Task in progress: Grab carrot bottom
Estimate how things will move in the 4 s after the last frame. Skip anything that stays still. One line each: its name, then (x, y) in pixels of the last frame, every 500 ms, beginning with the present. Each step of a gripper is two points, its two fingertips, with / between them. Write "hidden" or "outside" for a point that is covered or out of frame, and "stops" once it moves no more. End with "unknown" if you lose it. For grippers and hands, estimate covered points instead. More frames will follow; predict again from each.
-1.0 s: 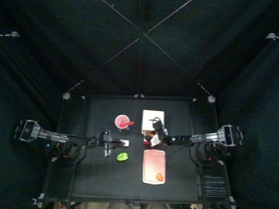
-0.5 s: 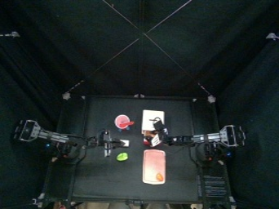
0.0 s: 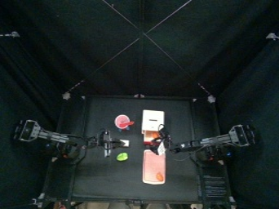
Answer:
robot's right gripper: (148, 149)/(153, 143) (159, 153)/(166, 148) (165, 170)/(169, 162) (162, 178)/(165, 170) (160, 182)/(163, 173) (159, 183)/(161, 173) (158, 182)/(161, 173) (158, 181)/(160, 172) (158, 180)/(160, 172)

